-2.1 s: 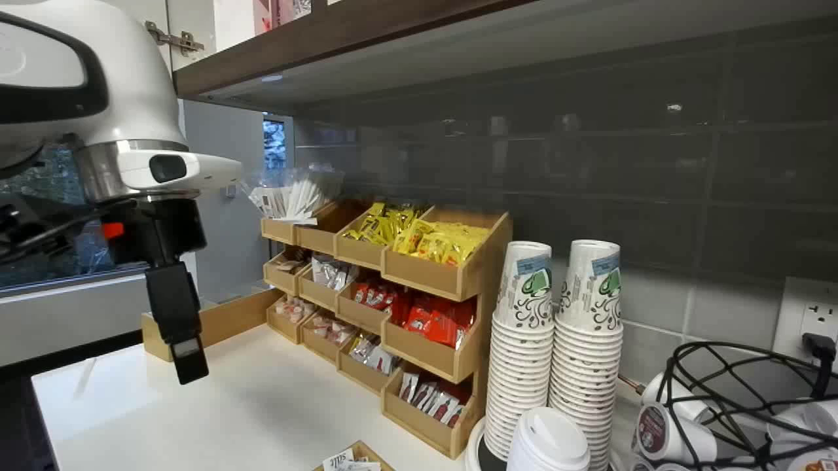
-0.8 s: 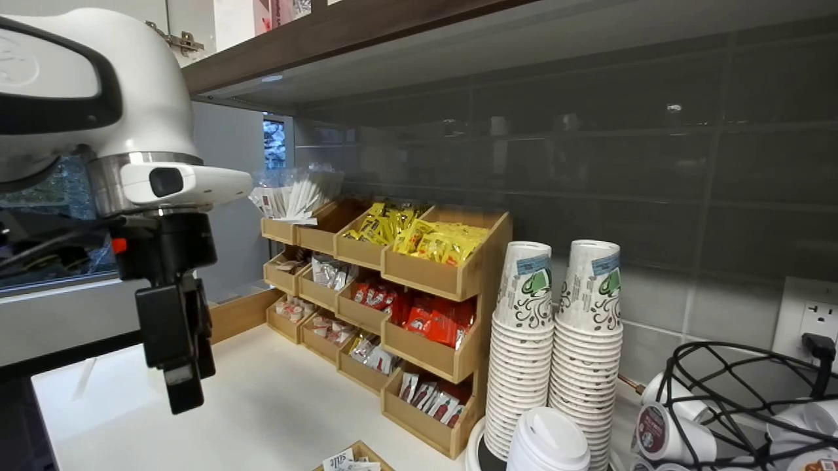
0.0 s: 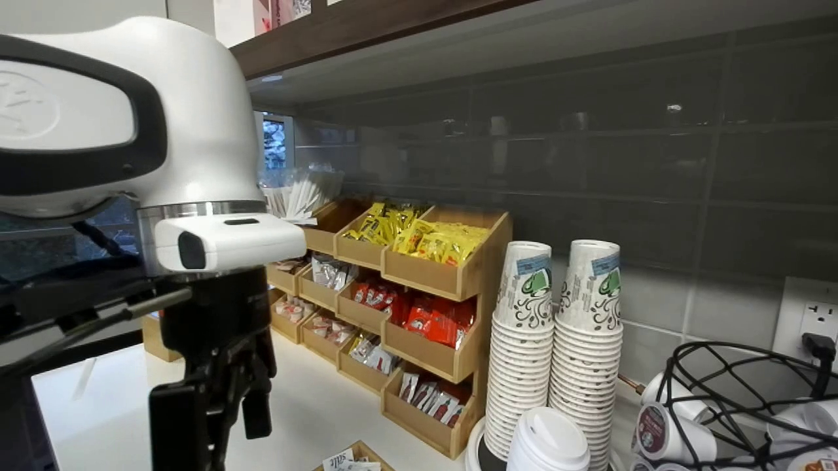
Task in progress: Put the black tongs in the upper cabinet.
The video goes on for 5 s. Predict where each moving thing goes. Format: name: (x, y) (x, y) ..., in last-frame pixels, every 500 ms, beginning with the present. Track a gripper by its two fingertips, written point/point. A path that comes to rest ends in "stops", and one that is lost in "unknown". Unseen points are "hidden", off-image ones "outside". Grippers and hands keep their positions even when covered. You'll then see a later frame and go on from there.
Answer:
gripper: outside/(257, 440) outside/(310, 467) outside outside outside outside outside outside outside outside outside

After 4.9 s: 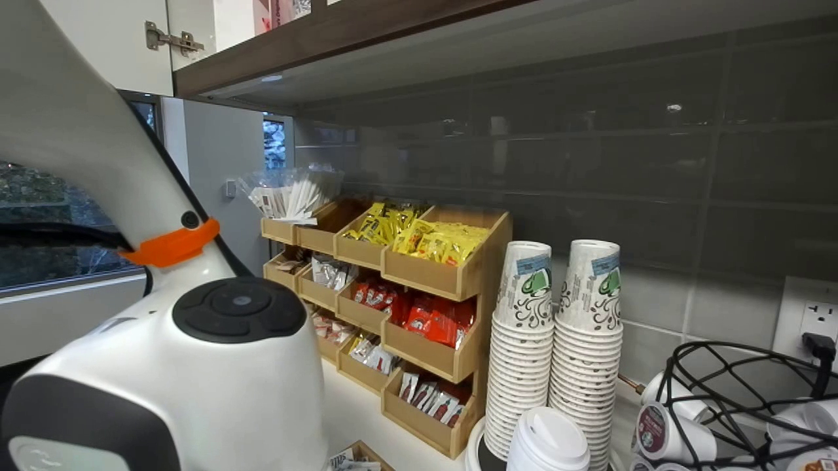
black tongs: hidden hidden hidden hidden hidden hidden hidden hidden (268, 467) (208, 405) (138, 334)
gripper: outside outside outside outside outside outside outside outside outside (132, 440)/(132, 429) (185, 309)/(182, 305)

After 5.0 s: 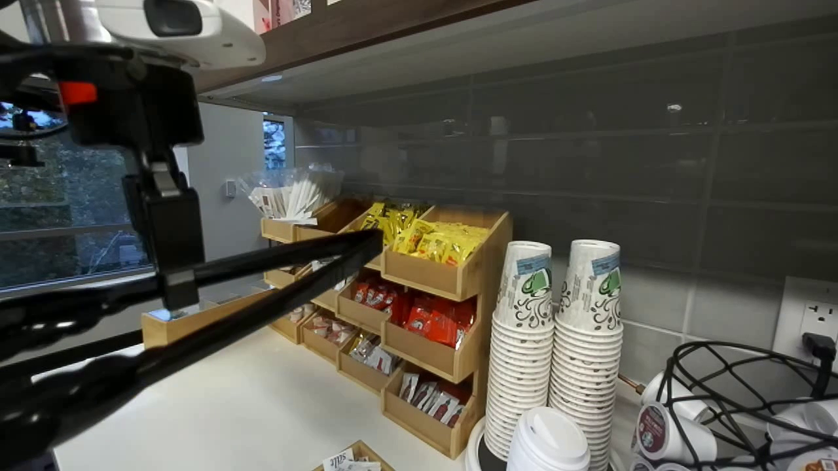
black tongs: (138, 334) (153, 256) (177, 189) (166, 109) (149, 27) hidden hidden hidden hidden hidden hidden
gripper: (185, 309)/(182, 305) (214, 233)/(210, 231) (230, 187)/(226, 187) (231, 113)/(225, 115) (187, 52)/(180, 56) outside outside outside outside outside outside

